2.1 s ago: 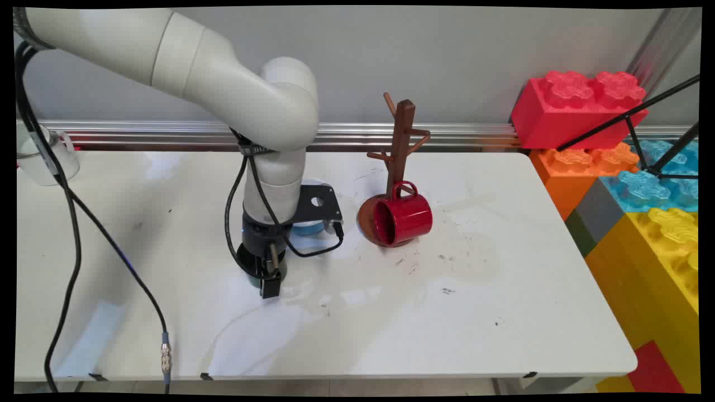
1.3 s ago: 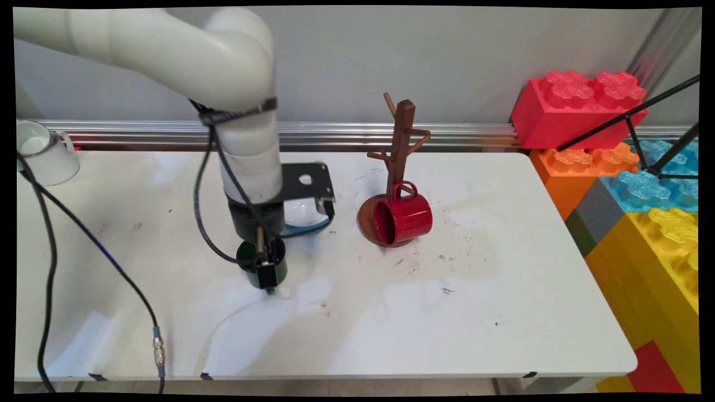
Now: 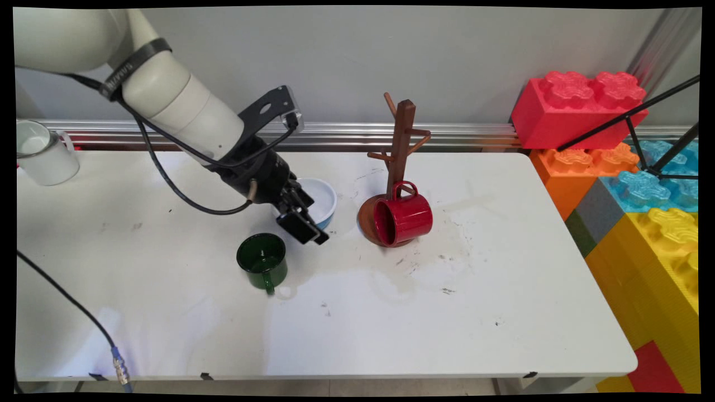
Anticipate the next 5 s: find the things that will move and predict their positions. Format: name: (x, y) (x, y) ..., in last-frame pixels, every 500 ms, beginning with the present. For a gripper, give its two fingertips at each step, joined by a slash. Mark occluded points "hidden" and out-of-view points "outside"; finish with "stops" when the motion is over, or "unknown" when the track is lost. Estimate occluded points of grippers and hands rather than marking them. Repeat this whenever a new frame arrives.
robot gripper: (324, 239)/(309, 201) (348, 240)/(330, 208) (358, 242)/(337, 212) (354, 245)/(331, 219) (358, 249)/(333, 226) (367, 250)/(341, 228) (378, 250)/(351, 228) (391, 245)/(364, 223) (400, 241)/(372, 220) (409, 239)/(382, 220) (418, 236)/(391, 219)

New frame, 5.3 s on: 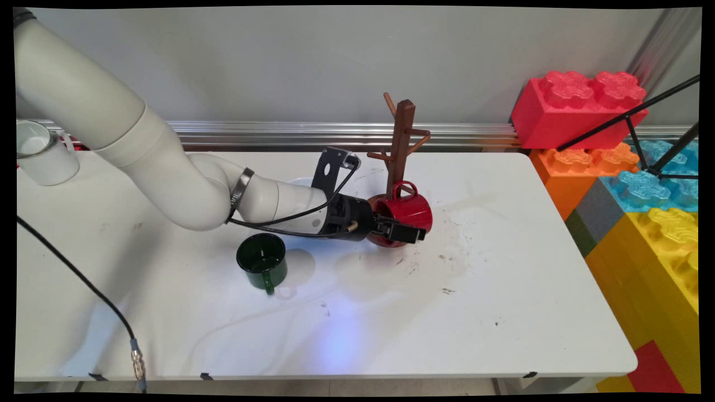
red mug: (403, 218) (404, 217) (405, 216) (408, 216) (414, 220) (419, 229) (420, 234) (425, 233) (417, 233) (403, 235) (382, 244)
robot gripper: (423, 234)/(398, 219) (420, 229)/(405, 220) (417, 225)/(412, 221) (420, 225)/(414, 220) (425, 229)/(419, 225) (429, 239)/(424, 234) (429, 247)/(424, 241) (434, 249)/(428, 243) (428, 250)/(423, 245) (417, 252)/(412, 246) (398, 262)/(394, 257)

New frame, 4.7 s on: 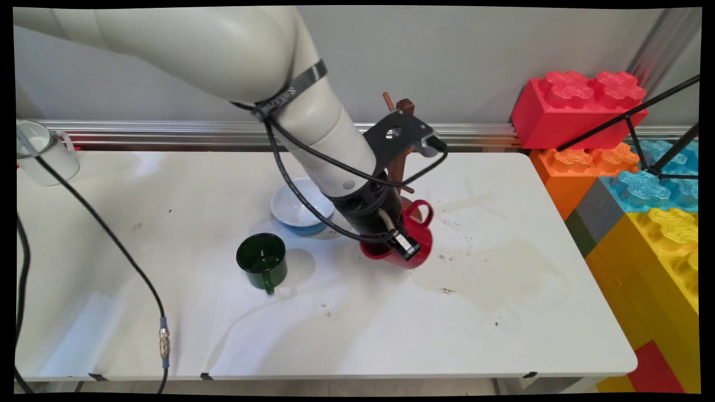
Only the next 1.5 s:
red mug: (399, 236) (373, 247) (357, 259) (356, 269)
robot gripper: (413, 252)/(409, 247) (390, 267)/(386, 261) (377, 280)/(372, 274) (378, 288)/(372, 283)

